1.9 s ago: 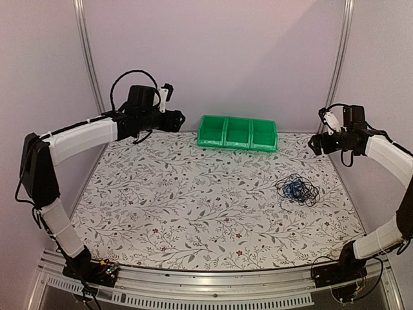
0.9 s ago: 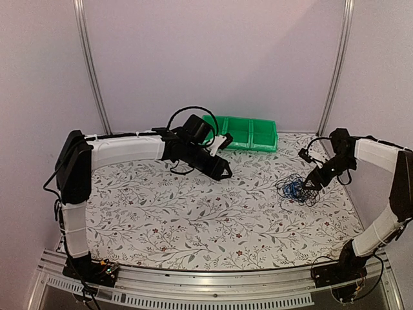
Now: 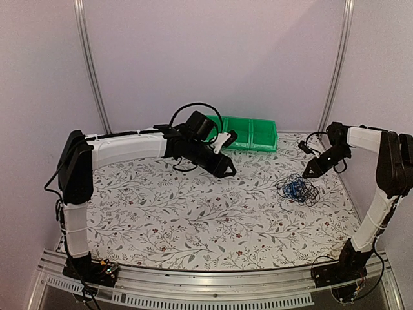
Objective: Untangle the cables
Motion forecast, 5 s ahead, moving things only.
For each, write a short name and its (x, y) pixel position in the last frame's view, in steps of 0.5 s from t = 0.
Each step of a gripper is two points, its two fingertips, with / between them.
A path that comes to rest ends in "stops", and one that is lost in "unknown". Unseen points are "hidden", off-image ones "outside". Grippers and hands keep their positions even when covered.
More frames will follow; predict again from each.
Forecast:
thin black cable: (299, 189) (299, 189) (299, 189) (300, 183) (294, 174) (292, 171) (292, 171) (288, 169) (278, 170) (265, 153) (260, 144)
thin black cable: (297, 191) (297, 191) (297, 191) (294, 190) (288, 191) (288, 191) (288, 191) (288, 191) (287, 193) (285, 195) (285, 196)
tangle of blue and black cables: (297, 191) (297, 191) (297, 191) (294, 190) (289, 191) (288, 191) (288, 191) (288, 191) (288, 192) stops
robot's left gripper: (226, 169)/(235, 175) (226, 171)/(236, 176) (227, 170)/(236, 176) (234, 145)/(245, 151) (265, 106)/(275, 116) (273, 121)/(280, 130) (275, 122)/(278, 127) (275, 124)/(275, 124) (261, 95)/(261, 95) (247, 66)/(247, 66) outside
robot's right gripper: (304, 176)/(307, 174) (305, 177)/(307, 176) (306, 178)/(306, 178) (297, 147)/(297, 147) (292, 125)/(292, 125) (286, 122)/(286, 122) (284, 123)/(284, 123) (280, 127)/(280, 124) (267, 149)/(267, 148) (261, 168)/(262, 167) (269, 185)/(270, 185)

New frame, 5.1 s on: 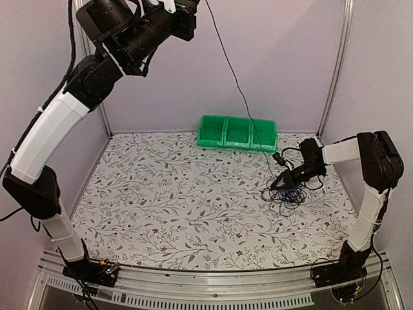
thin black cable: (260, 143) (258, 132) (259, 128) (255, 146) (256, 154) (248, 149) (245, 146) (241, 132) (218, 65) (221, 93) (225, 129)
robot's left gripper: outside outside (204, 53)/(204, 53) (204, 94)/(225, 108) (229, 114)/(240, 121) (236, 91)/(236, 91) (231, 50)/(231, 50) (232, 60)/(232, 60) outside (203, 16)/(203, 16) (222, 80)/(222, 80)
robot's right gripper: (273, 187)/(273, 187) (275, 174)/(275, 174) (278, 109)/(278, 108) (256, 108)/(256, 108) (250, 113)/(250, 113) (245, 116)/(245, 116) (237, 147)/(237, 147) (254, 153)/(255, 152) (260, 173)/(262, 172) (266, 144)/(269, 140) (256, 111)/(257, 103)

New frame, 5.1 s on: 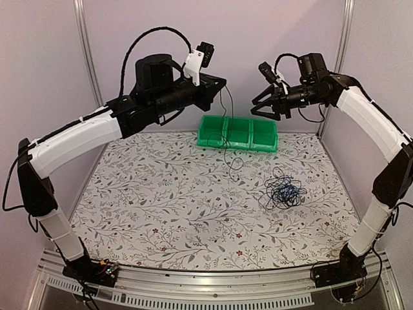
thin black cable: (226, 134) (230, 131) (235, 127) (245, 100) (263, 82) (269, 95) (267, 112) (265, 129) (263, 135) stops
robot's left gripper: (224, 82)/(224, 82) (238, 100)/(238, 100) (234, 95)/(240, 99) (193, 114)/(212, 120) (192, 122)/(211, 126) (193, 126)/(211, 129) (186, 127)/(204, 130) (184, 131)/(203, 133) (186, 134)/(205, 135) (195, 83)/(222, 78) (125, 32)/(133, 9)
robot's right gripper: (252, 112)/(254, 103) (241, 107)/(242, 99) (238, 105)/(238, 105) (258, 57)/(258, 57) (278, 39)/(278, 38) (275, 48)/(275, 48) (274, 82)/(274, 82) (270, 117)/(270, 117) (264, 126)/(264, 126) (263, 134)/(264, 134) (263, 132)/(273, 127)

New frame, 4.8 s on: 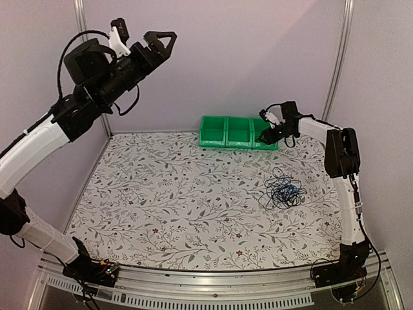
thin black cable: (282, 190) (282, 190) (282, 190) (282, 190) (282, 190) (282, 186) (281, 178) (279, 167) (278, 165) (276, 157) (266, 127)
tangle of blue and black cables: (285, 192) (285, 192) (285, 192) (285, 192) (285, 192) (285, 192) (283, 192) (279, 190) (279, 190) (279, 190) (260, 187)
robot's left gripper: (157, 53)/(176, 35) (90, 16)/outside (130, 31)/(126, 12) (164, 137)/(190, 136) (182, 138)/(201, 136) (197, 142)/(212, 142) (241, 125)/(252, 133) (263, 106)/(273, 114) (272, 111)/(273, 112) (263, 95)/(263, 95) (236, 40)/(236, 40)
robot's right gripper: (260, 139)/(268, 134) (270, 116)/(280, 110) (272, 130)/(281, 123) (286, 164)/(291, 158) (279, 171)/(284, 167) (279, 167)/(279, 167) (291, 117)/(291, 117) (285, 114)/(285, 114) (281, 115)/(281, 115) (270, 156)/(272, 153) (269, 170)/(270, 170)

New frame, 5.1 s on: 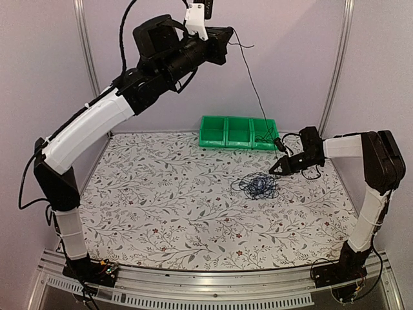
thin black cable: (264, 123) (254, 102) (246, 82) (237, 79) (157, 107) (205, 113) (210, 114) (222, 115) (232, 113) (236, 101) (249, 83)
tangle of blue and black cables: (257, 186) (272, 184) (289, 179) (285, 179) (206, 205) (195, 210) (199, 209) (206, 207) (219, 206) (245, 208) (253, 210)
robot's left gripper: (231, 31)/(231, 31) outside outside outside outside outside outside (176, 18)/(191, 17) (172, 156)/(192, 169) (250, 162)/(259, 177) (250, 204)/(254, 210)
robot's right gripper: (271, 172)/(271, 172) (282, 178)/(282, 179) (306, 179)/(310, 179) (308, 182)/(310, 182) (299, 167)/(305, 166) (235, 146)/(235, 139) (212, 147)/(212, 142) (214, 138)/(214, 138) (249, 37)/(249, 37) (248, 34)/(248, 34) (261, 5)/(261, 5)

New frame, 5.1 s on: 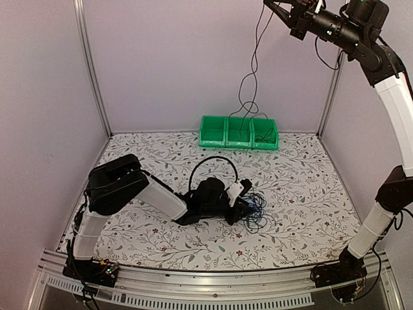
thin black cable: (252, 80) (254, 54) (269, 90) (271, 104) (267, 112) (267, 116) (269, 112) (270, 108) (269, 105) (270, 100) (270, 102)
tangle of blue and black cables: (253, 210) (244, 208) stops
robot's left gripper: (249, 206)/(252, 211) (238, 186)/(247, 197) (222, 156)/(237, 166) (198, 159)/(214, 168) (193, 162)/(209, 171) stops
robot's right gripper: outside outside (282, 41)/(282, 41) (278, 61)/(278, 61) (276, 80)/(276, 80) (278, 89)/(278, 89) (279, 74)/(279, 74) (279, 72)/(279, 72) (277, 69)/(277, 69) (279, 62)/(279, 62) (279, 64)/(279, 64)

